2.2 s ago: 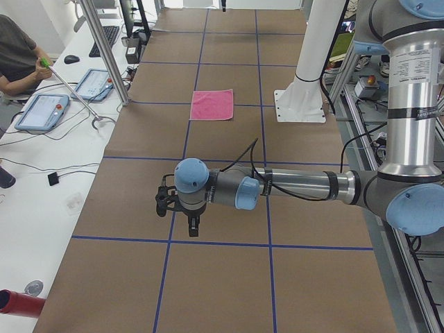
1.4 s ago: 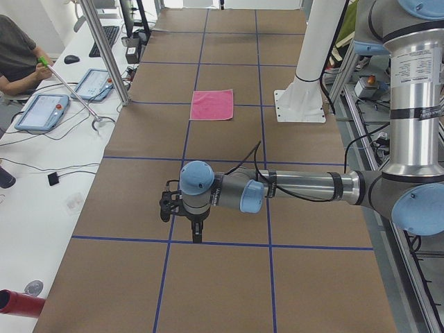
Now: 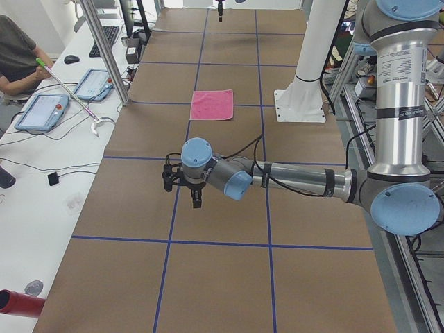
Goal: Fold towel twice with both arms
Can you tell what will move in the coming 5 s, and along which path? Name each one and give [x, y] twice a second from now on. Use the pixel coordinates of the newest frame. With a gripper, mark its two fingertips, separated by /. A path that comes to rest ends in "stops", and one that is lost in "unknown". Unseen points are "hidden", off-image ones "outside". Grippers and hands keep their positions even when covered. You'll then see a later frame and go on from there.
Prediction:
robot's left gripper: [196, 203]/[195, 181] [201, 159]/[197, 141] [210, 136]/[205, 120] [222, 124]/[216, 110] [229, 116]/[223, 104] stops
robot's right gripper: [222, 23]/[221, 19] [217, 44]/[220, 40] [218, 63]/[222, 60] [224, 81]/[230, 77] [227, 88]/[234, 84] [228, 92]/[234, 88] stops

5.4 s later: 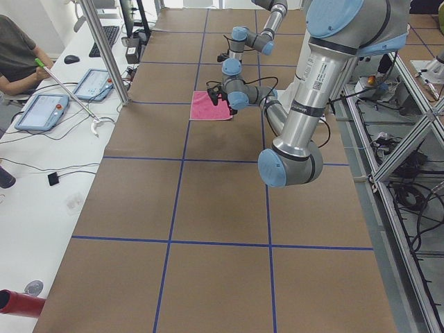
robot's left gripper: [231, 114]/[224, 101] [231, 114]/[224, 101] [230, 116]/[223, 103] [233, 121]/[227, 110] [232, 118]/[230, 115] [231, 118]/[231, 117] [233, 118]/[231, 116] [233, 118]/[232, 116] [234, 117]/[234, 117] [237, 112]/[237, 112] [239, 106]/[239, 106]
robot's right gripper: [230, 90]/[231, 90] [231, 90]/[231, 90] [231, 88]/[231, 88] [232, 87]/[232, 87] [232, 87]/[232, 87] [232, 87]/[232, 87] [232, 87]/[232, 87] [232, 87]/[232, 87] [232, 87]/[232, 87] [234, 85]/[234, 85] [238, 83]/[238, 83]

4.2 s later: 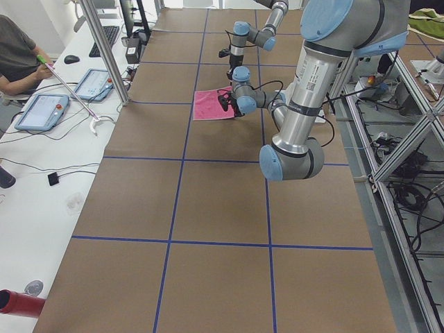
pink and grey towel: [215, 103] [218, 102] [221, 102] [223, 101] [224, 100] [221, 100] [218, 100] [217, 100] stops
robot's left gripper: [235, 116]/[235, 116] [238, 108]/[238, 108] [240, 106]/[240, 106] [244, 108]/[244, 107] [241, 106]/[241, 105] [230, 105]/[229, 105] [222, 105]/[222, 105] [216, 106]/[216, 106] [212, 108]/[212, 108] [209, 108]/[209, 108] [209, 109]/[209, 109]
robot's right gripper: [232, 86]/[232, 86] [235, 84]/[235, 84] [240, 82]/[240, 82] [244, 81]/[244, 81] [243, 82]/[243, 82] [234, 82]/[234, 82] [222, 83]/[222, 83] [216, 84]/[216, 84] [216, 85]/[216, 85] [214, 86]/[214, 86] [211, 85]/[211, 85]

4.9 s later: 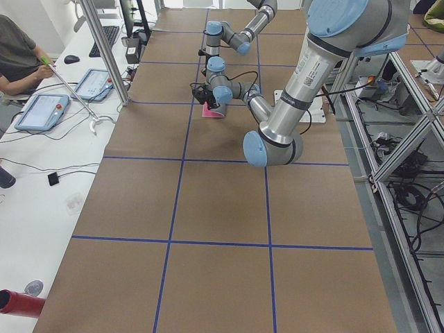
robot's left gripper: [209, 109]/[209, 109] [209, 111]/[209, 111] [207, 111]/[207, 111] [205, 110]/[205, 110] [203, 107]/[203, 107] [201, 110]/[201, 110] [201, 112]/[200, 110] [200, 114]/[194, 106] [196, 110]/[190, 103] stops
robot's right gripper: [211, 86]/[211, 86] [210, 85]/[210, 85] [209, 87]/[209, 87] [209, 87]/[209, 87] [208, 87]/[208, 87] [208, 87]/[208, 87] [208, 87]/[208, 87] [203, 86]/[213, 85] [205, 82]/[218, 81] [212, 84]/[226, 84] [218, 88]/[231, 87]

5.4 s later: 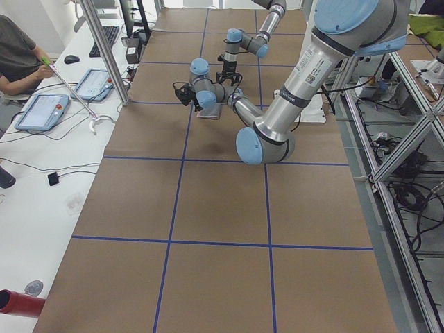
pink and grey towel: [210, 105] [210, 105] [210, 105] [210, 105] [211, 104] [216, 104] [222, 103] [229, 103] stops
robot's left gripper: [196, 111]/[189, 103] [196, 111]/[189, 103] [196, 111]/[189, 103] [196, 112]/[190, 104] [196, 112]/[190, 104] [196, 110]/[190, 102] [196, 109]/[190, 101] [199, 108]/[192, 100] [209, 111]/[203, 103] [218, 114]/[214, 109] [222, 115]/[218, 110]
robot's right gripper: [221, 90]/[232, 89] [221, 90]/[231, 90] [221, 90]/[230, 90] [225, 91]/[225, 91] [224, 88]/[224, 88] [230, 82]/[230, 82] [246, 86]/[246, 86] [250, 90]/[250, 89] [228, 79]/[238, 79] [217, 74]/[231, 74] [216, 74]/[230, 74]

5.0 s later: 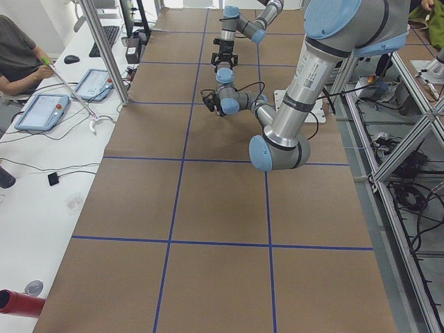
pink and grey towel: [228, 103] [226, 103] [224, 103] [221, 104] [217, 104] stops
robot's left gripper: [222, 115]/[218, 110] [220, 112]/[220, 112] [213, 107]/[213, 107] [198, 99]/[198, 99] [194, 99]/[191, 93] [211, 109]/[203, 97] [227, 113]/[220, 104] [234, 114]/[228, 106] [232, 112]/[230, 108] [231, 109]/[231, 108] [234, 102]/[234, 101]
robot's right gripper: [216, 74]/[230, 74] [216, 73]/[230, 74] [214, 72]/[228, 73] [212, 71]/[225, 72] [210, 70]/[223, 71] [208, 69]/[221, 70] stops

